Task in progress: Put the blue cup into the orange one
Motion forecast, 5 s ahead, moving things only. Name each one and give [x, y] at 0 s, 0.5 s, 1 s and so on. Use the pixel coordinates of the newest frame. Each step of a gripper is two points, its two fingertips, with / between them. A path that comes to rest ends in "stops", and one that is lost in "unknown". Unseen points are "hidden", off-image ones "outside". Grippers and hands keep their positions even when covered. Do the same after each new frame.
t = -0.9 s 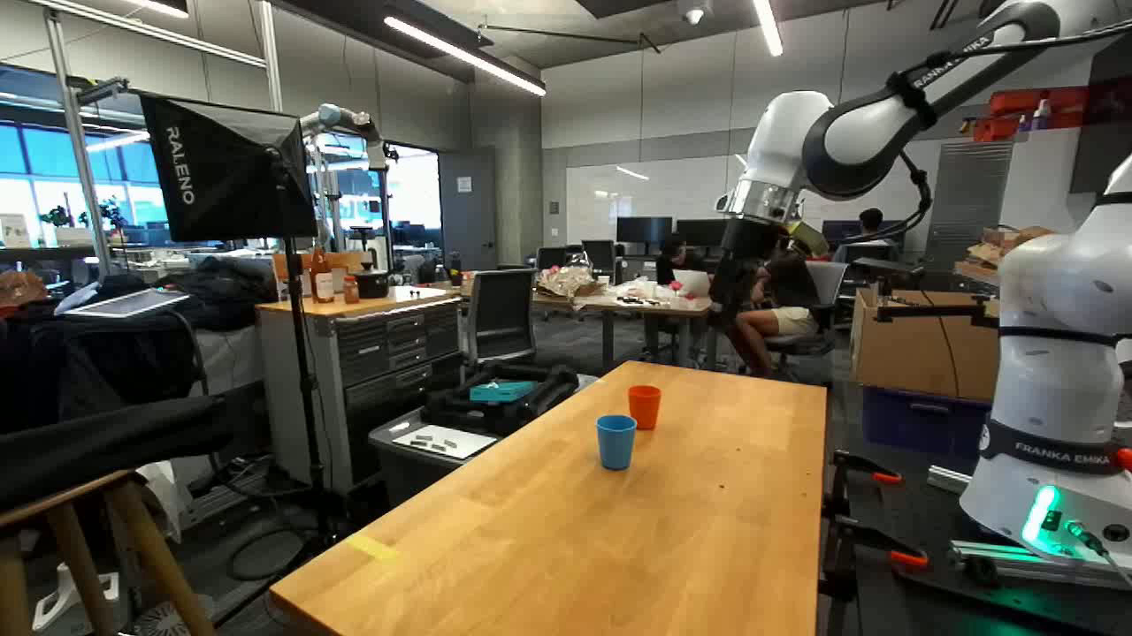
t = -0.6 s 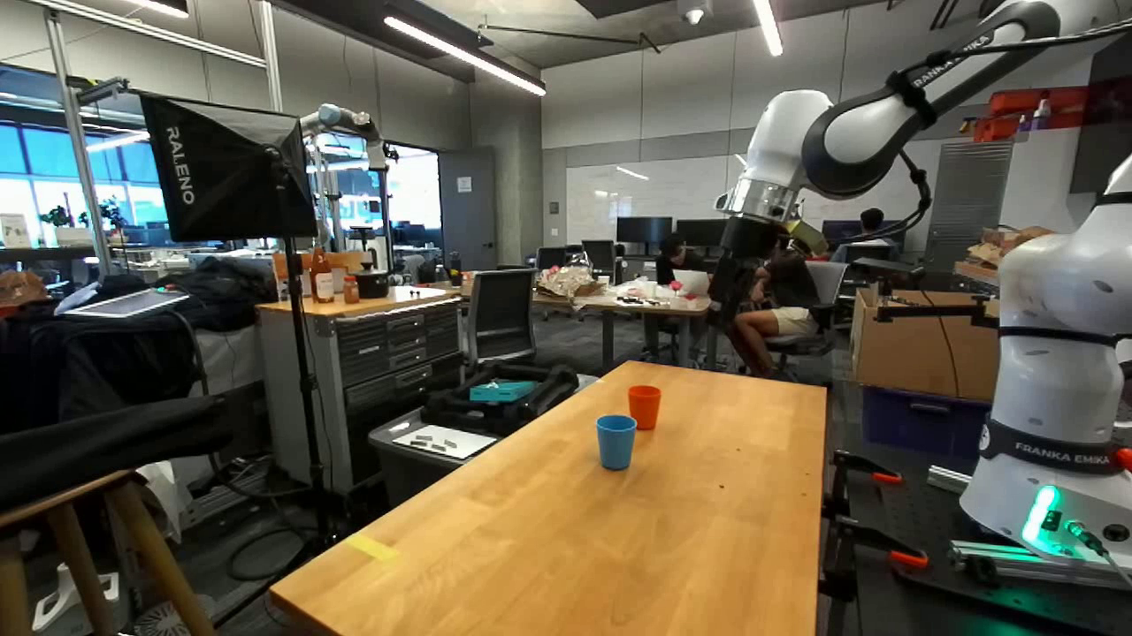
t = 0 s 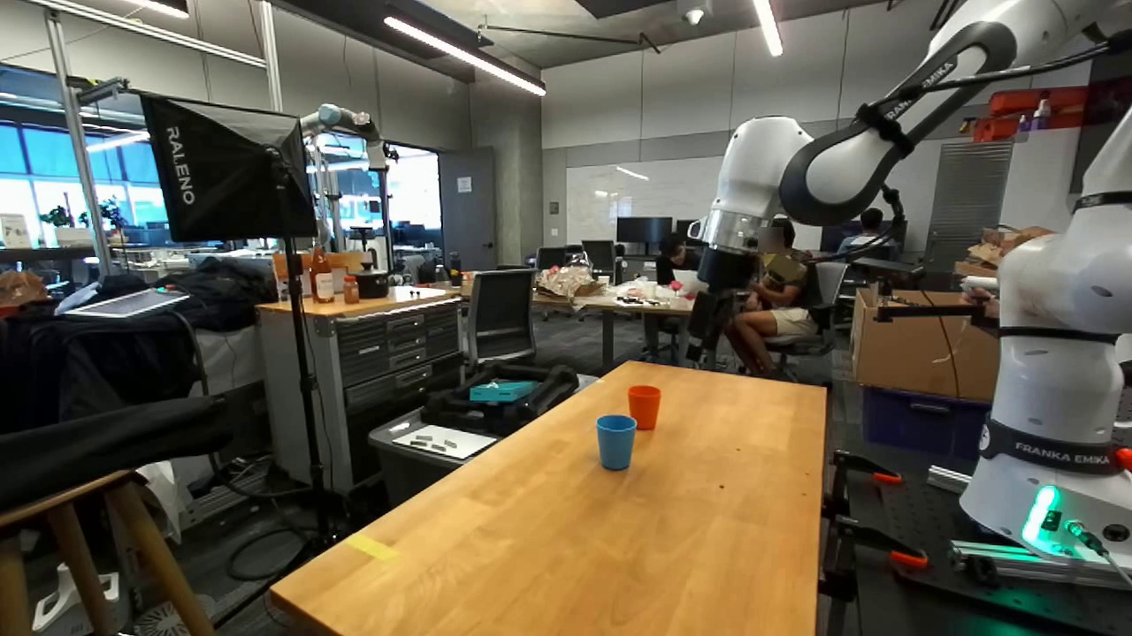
blue plastic cup: [615, 442] [615, 442] [615, 442] [615, 442] [614, 442] [604, 442] [594, 400] [608, 364] [631, 362] [638, 375] [644, 387]
gripper: [708, 350]/[694, 360] [653, 374]/[633, 393] [629, 396]/[606, 418] [619, 425]/[595, 450] [604, 446]/[591, 458] [594, 451]/[593, 453] [581, 403]/[580, 404] [597, 370]/[596, 371] [621, 369]/[620, 370] [627, 377]/[626, 378] [630, 380]/[624, 384]

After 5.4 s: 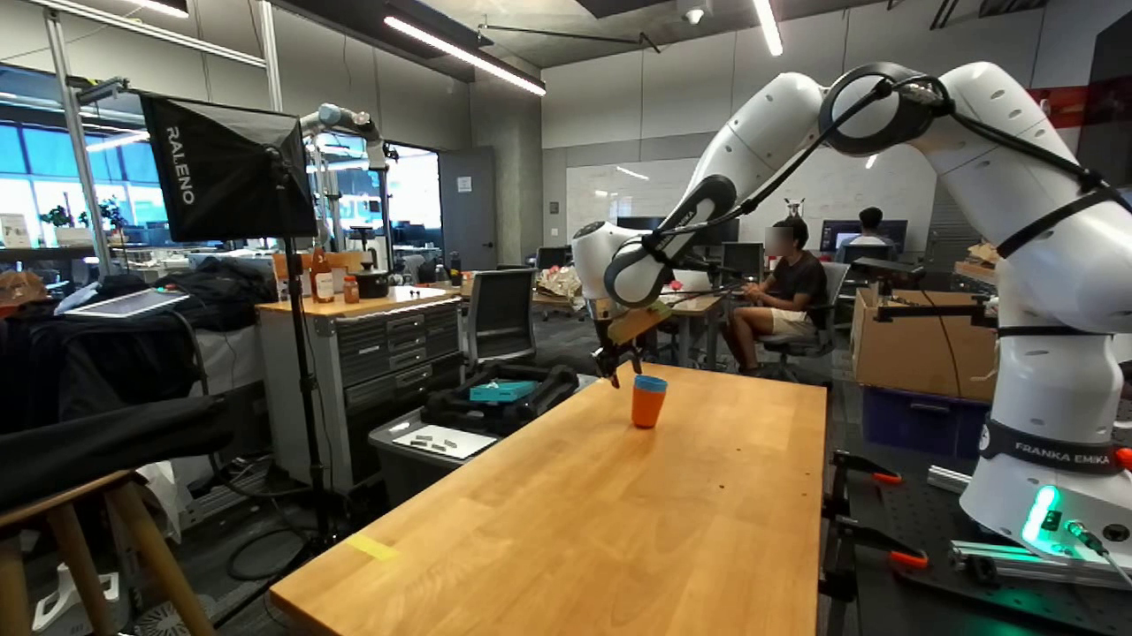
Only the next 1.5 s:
gripper: [637, 373]/[618, 386] [640, 363]/[610, 381] [615, 359]/[585, 370] [600, 341]/[575, 348]

